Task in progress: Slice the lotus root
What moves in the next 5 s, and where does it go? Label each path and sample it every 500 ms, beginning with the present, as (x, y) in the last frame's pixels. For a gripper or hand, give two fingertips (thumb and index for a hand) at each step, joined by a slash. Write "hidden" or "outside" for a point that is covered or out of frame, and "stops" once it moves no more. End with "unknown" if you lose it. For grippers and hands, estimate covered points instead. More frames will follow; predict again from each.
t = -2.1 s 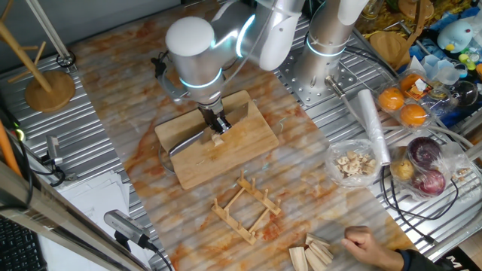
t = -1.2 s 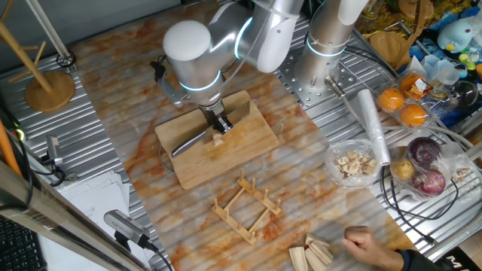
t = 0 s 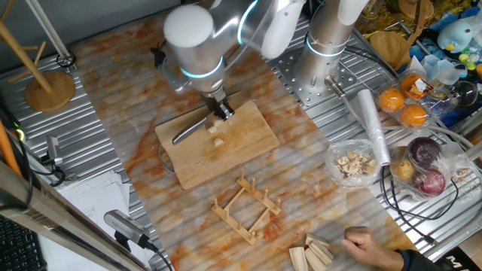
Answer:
lotus root slice: (213, 131) (216, 133) (218, 130) (213, 132) (213, 132) (213, 132) (212, 132) (212, 132) (212, 132) (207, 137) (207, 141)
gripper: (222, 117)/(222, 117) (221, 127)/(221, 127) (222, 121)/(222, 121) (218, 119)/(218, 119) (219, 119)/(219, 119) (218, 122)/(218, 121) (218, 122)/(218, 122) (218, 122)/(218, 122) (218, 122)/(217, 122) (215, 127)/(214, 127) (219, 128)/(218, 127)

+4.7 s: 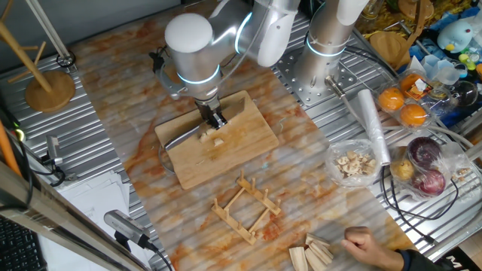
lotus root piece: (210, 131) (215, 128) (215, 126) (214, 123) (211, 123) (209, 123) (209, 123) (209, 125) (208, 126) (209, 124) (209, 119)
gripper: (215, 127)/(215, 127) (220, 125)/(219, 125) (219, 122)/(218, 122) (218, 119)/(218, 119) (215, 117)/(215, 116) (213, 118)/(213, 118) (213, 119)/(213, 119) (214, 120)/(214, 119) (212, 123)/(212, 123) (216, 122)/(215, 122) (215, 118)/(215, 118)

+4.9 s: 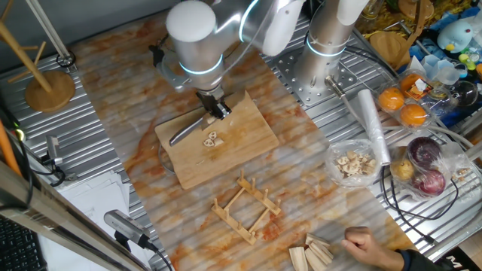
steel cleaver knife: (213, 114) (207, 113) (205, 113) (205, 112) (206, 109) (205, 108) (202, 110) (202, 110) (204, 115) (206, 117) (209, 114)
lotus root piece: (210, 120) (205, 118) (202, 119) (203, 117) (203, 115) (203, 115) (200, 117) (200, 117) (203, 121) (205, 123) (207, 118)
gripper: (217, 118)/(217, 118) (211, 114)/(211, 114) (209, 116)/(209, 116) (208, 121)/(208, 121) (211, 120)/(211, 120) (209, 113)/(209, 112) (207, 113)/(207, 113) (206, 115)/(206, 115) (207, 120)/(207, 120) (212, 117)/(212, 117) (213, 116)/(213, 115)

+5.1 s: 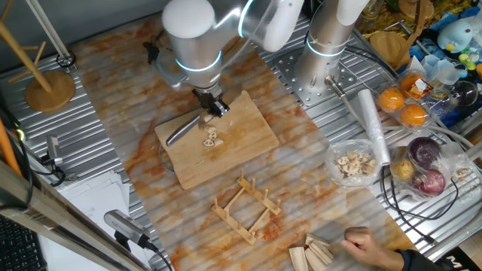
steel cleaver knife: (210, 114) (204, 110) (200, 107) stops
lotus root piece: (208, 117) (201, 114) (197, 111) (196, 112) (195, 115) (195, 116) (199, 120) (200, 122) stops
hand on the right: (342, 242)/(346, 235) (342, 241)/(346, 234) (343, 239)/(346, 233) (343, 234)/(346, 229) (275, 172)/(272, 162) (215, 135)/(207, 123) (215, 134)/(206, 123) (258, 155)/(254, 148) (338, 233)/(334, 229) (344, 252)/(335, 254) (343, 251)/(336, 255)
gripper: (214, 114)/(214, 114) (206, 111)/(206, 110) stops

